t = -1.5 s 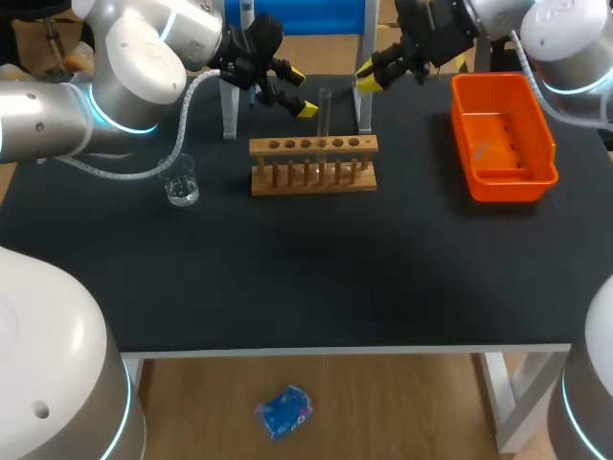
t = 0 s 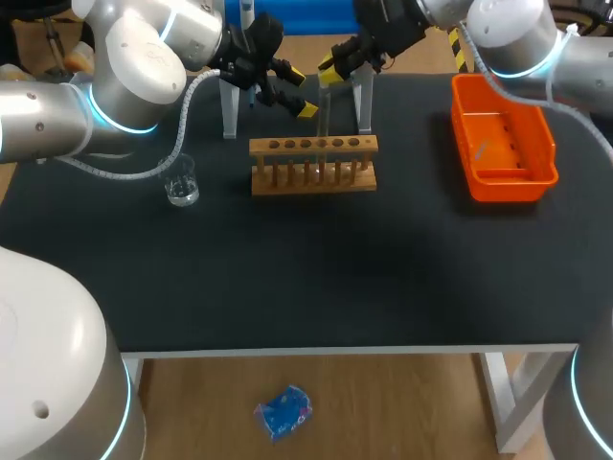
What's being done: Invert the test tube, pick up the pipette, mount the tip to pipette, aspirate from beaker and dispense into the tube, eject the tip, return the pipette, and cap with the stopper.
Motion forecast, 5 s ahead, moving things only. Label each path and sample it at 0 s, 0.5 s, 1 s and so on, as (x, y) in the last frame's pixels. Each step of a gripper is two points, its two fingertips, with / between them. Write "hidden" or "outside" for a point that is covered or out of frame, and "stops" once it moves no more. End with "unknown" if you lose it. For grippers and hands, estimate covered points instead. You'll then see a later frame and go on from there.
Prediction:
small white stopper: (324, 79) (323, 78) (323, 80) (324, 86) (325, 90) stops
robot's right gripper: (318, 80)/(317, 74) (317, 80)/(316, 74) (318, 78)/(317, 72) (320, 88)/(319, 83) (320, 91)/(319, 85) (320, 94)/(319, 89) (320, 97)/(319, 92) (321, 98)/(320, 93) (321, 100)/(319, 95) (326, 114)/(322, 94) (332, 97)/(324, 67)

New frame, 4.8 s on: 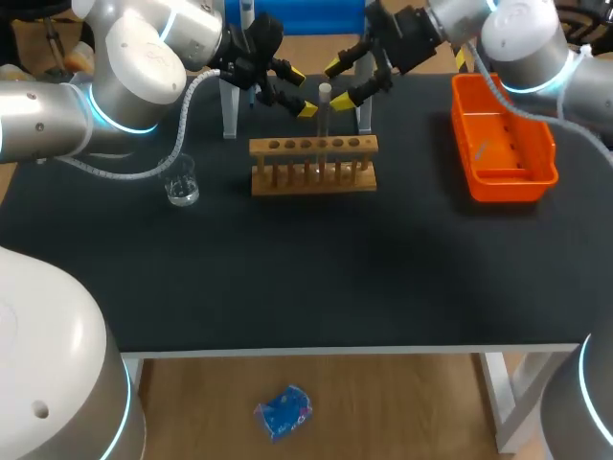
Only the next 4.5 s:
robot's right gripper: (330, 106)/(323, 78) (328, 91)/(320, 70) (321, 83)/(321, 82) (321, 83)/(321, 83) (317, 82)/(317, 82) (315, 84)/(315, 84) (315, 84)/(315, 84) (314, 85)/(314, 85) (315, 85)/(315, 85) (318, 81)/(318, 80)

